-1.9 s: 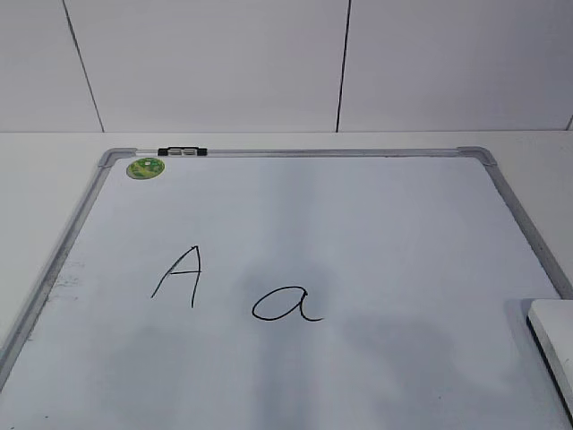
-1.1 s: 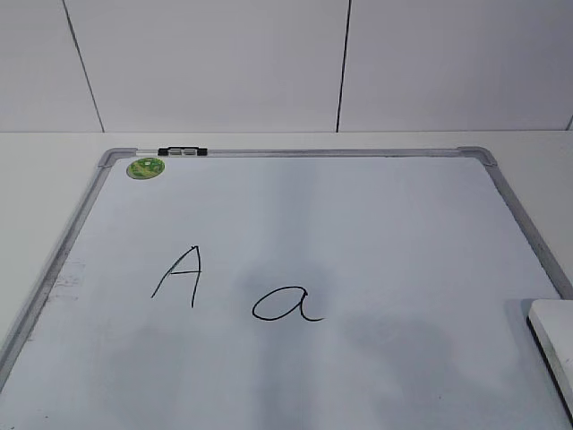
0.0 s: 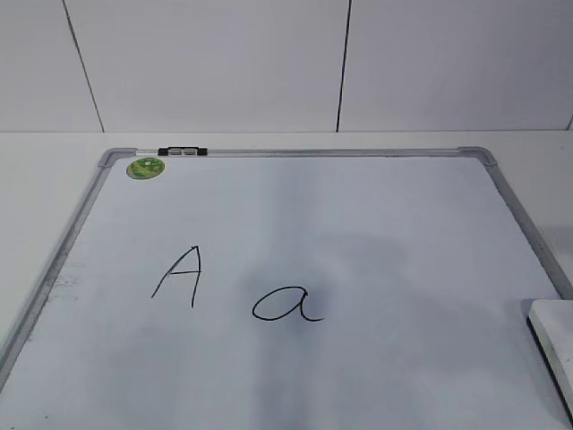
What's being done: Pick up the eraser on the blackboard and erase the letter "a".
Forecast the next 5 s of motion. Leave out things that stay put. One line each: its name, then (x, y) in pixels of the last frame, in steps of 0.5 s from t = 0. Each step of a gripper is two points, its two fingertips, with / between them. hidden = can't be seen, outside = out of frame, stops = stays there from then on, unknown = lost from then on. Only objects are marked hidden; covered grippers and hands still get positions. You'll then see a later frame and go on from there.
right gripper: outside outside outside outside outside outside outside (559, 362)/(571, 357) (550, 370)/(571, 364) (545, 373)/(571, 365) (547, 368)/(571, 361)

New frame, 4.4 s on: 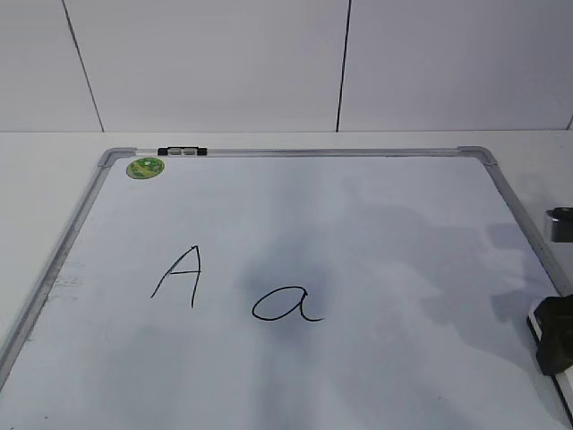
white whiteboard eraser: (571, 360) (571, 360) (571, 346) (571, 332) (571, 328) (571, 332) stops
right gripper: (544, 373)/(571, 365) (546, 372)/(571, 365) (549, 358)/(571, 351) (553, 344)/(571, 338) (568, 342)/(571, 335) (571, 347)/(571, 339) stops

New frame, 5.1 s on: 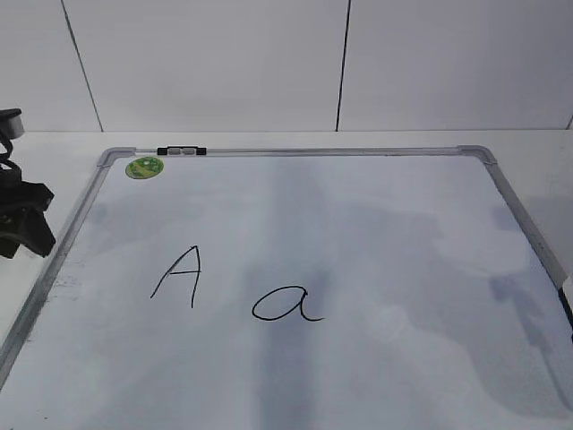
white whiteboard eraser: (571, 333) (571, 332) (571, 331) (571, 330) (571, 329) (571, 319) (560, 302) (473, 298) (379, 295) (331, 319) (283, 343)
left gripper: (10, 257)/(47, 254) (18, 261)/(51, 257) (27, 264)/(54, 261) (35, 268)/(58, 265) (42, 270)/(58, 267) stops
right gripper: (571, 349)/(571, 340) (571, 348)/(571, 339) (571, 347)/(571, 338) (571, 345)/(571, 337) (571, 345)/(571, 336) (566, 334)/(571, 324) (534, 313)/(571, 300) (433, 303)/(507, 282) (344, 306)/(409, 275) (298, 337)/(359, 297) (251, 368)/(308, 320)

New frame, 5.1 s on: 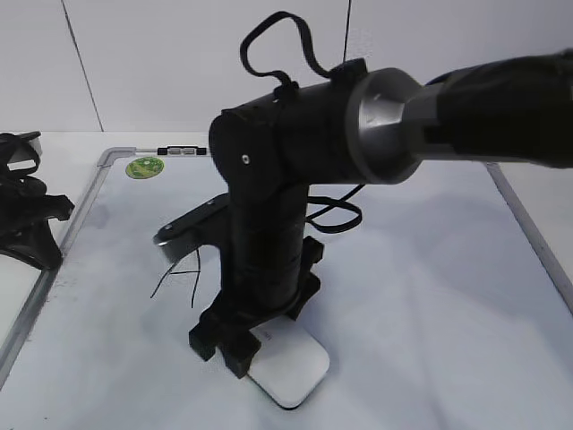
white whiteboard eraser: (271, 348) (284, 330) (348, 282) (327, 303) (290, 326) (322, 289) (423, 225) (505, 202) (530, 211) (530, 224) (531, 236)
right gripper: (240, 375)/(296, 325) (256, 356)/(308, 307) (320, 299)/(372, 261) (297, 323)/(351, 280) (261, 352)/(313, 301) (291, 312)/(344, 264) (391, 238)/(451, 207) (472, 210)/(538, 191) (497, 218)/(565, 205) (498, 228)/(566, 218) (499, 238)/(567, 231)

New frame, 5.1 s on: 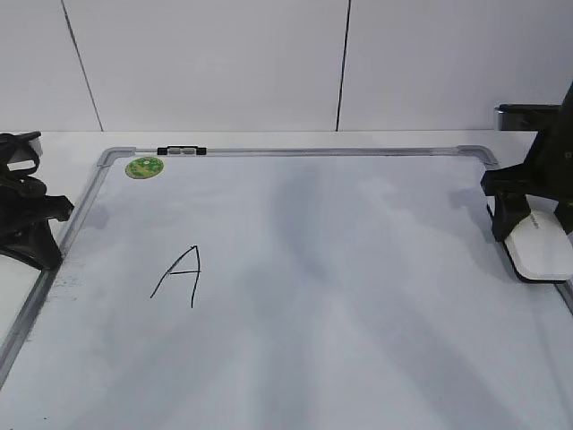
white whiteboard eraser: (531, 238) (528, 232) (524, 228) (519, 234) stops
left gripper: (43, 270)/(57, 267) (43, 270)/(57, 267) (43, 270)/(57, 267) (43, 270)/(57, 267) (43, 270)/(57, 267) (39, 269)/(59, 266) (24, 256)/(56, 252) (1, 217)/(39, 213) outside outside outside
right gripper: (499, 240)/(568, 233) (495, 233)/(562, 227) (491, 231)/(558, 224) (487, 237)/(552, 230) (490, 220)/(551, 216) (498, 192)/(557, 190) (508, 172)/(567, 170) (509, 162)/(569, 162) outside outside outside

